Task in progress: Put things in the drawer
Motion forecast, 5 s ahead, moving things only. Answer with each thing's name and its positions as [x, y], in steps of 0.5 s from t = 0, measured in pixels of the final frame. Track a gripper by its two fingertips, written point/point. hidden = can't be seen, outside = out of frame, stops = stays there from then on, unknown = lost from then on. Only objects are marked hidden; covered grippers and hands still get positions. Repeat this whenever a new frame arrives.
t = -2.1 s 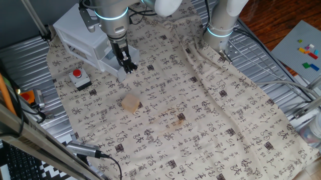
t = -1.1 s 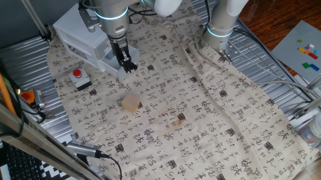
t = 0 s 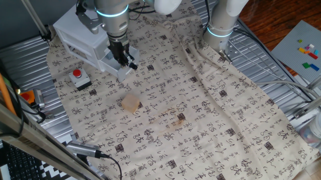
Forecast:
gripper: [123, 68]/[123, 68] [118, 81]/[118, 81] [116, 86]/[116, 86] [116, 85]/[116, 85] [116, 85]/[116, 85] [116, 85]/[116, 85] [116, 85]/[116, 85] [119, 91]/[118, 90] [133, 99]/[124, 96] [138, 103]/[123, 97] [137, 104]/[123, 98]

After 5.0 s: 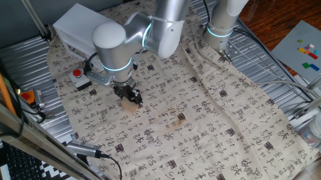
wooden block: [130, 103] [130, 102] [128, 90] [127, 74] [126, 69] [125, 70] [125, 70] [117, 59] [114, 58] [114, 61] [114, 61]
gripper: [137, 104]/[123, 98] [135, 104]/[125, 98] [133, 90]/[122, 85] [131, 72]/[120, 68] [131, 68]/[120, 64] [130, 70]/[120, 64] [129, 71]/[120, 64] [118, 57]/[110, 50] [117, 58]/[108, 53] [119, 61]/[109, 56] [119, 60]/[109, 56]

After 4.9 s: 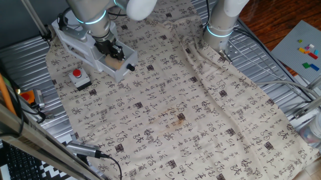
white drawer with black knob: [114, 60] [114, 59] [112, 59] [113, 59] [113, 60] [113, 60] [113, 60] [113, 60] [112, 59] [110, 58] [108, 56]
gripper: [119, 60]/[109, 56] [118, 58]/[108, 54] [118, 58]/[107, 55] [118, 60]/[107, 56] [119, 61]/[108, 57] [123, 68]/[119, 65] [127, 70]/[127, 70] [126, 70]/[126, 70] [124, 66]/[124, 66] [123, 64]/[123, 64] [122, 60]/[122, 60]

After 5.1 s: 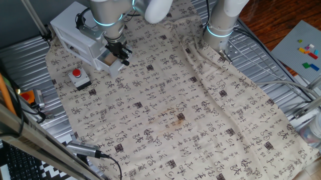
wooden block: [110, 60] [110, 60] [109, 59] [109, 59] [109, 59] [105, 57] stops
white drawer with black knob: [108, 55] [107, 55] [106, 55] [106, 55] [106, 55] [103, 53] stops
gripper: [121, 60]/[121, 60] [121, 60]/[121, 60] [129, 65]/[129, 65] [132, 65]/[132, 65] [130, 64]/[130, 64] [124, 61]/[124, 61] [122, 60]/[122, 60] [123, 63]/[123, 63] stops

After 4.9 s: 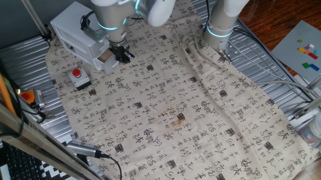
white drawer with black knob: [102, 53] [101, 51] [98, 50] [98, 50] [98, 50] [97, 50] [95, 48] stops
gripper: [124, 63]/[124, 63] [123, 61]/[123, 61] [122, 60]/[122, 60] [123, 60]/[123, 60] [122, 60]/[122, 60] [119, 58]/[119, 58] [117, 58]/[117, 58] stops

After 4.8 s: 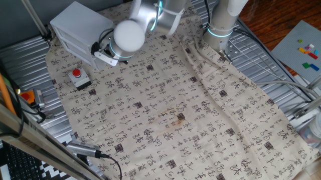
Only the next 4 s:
gripper: [115, 57]/[115, 57] [115, 57]/[115, 57] [114, 57]/[114, 57] [112, 56]/[112, 56] [114, 59]/[114, 59] [117, 64]/[117, 64] [122, 71]/[122, 71] [123, 73]/[123, 73] [128, 76]/[128, 76]

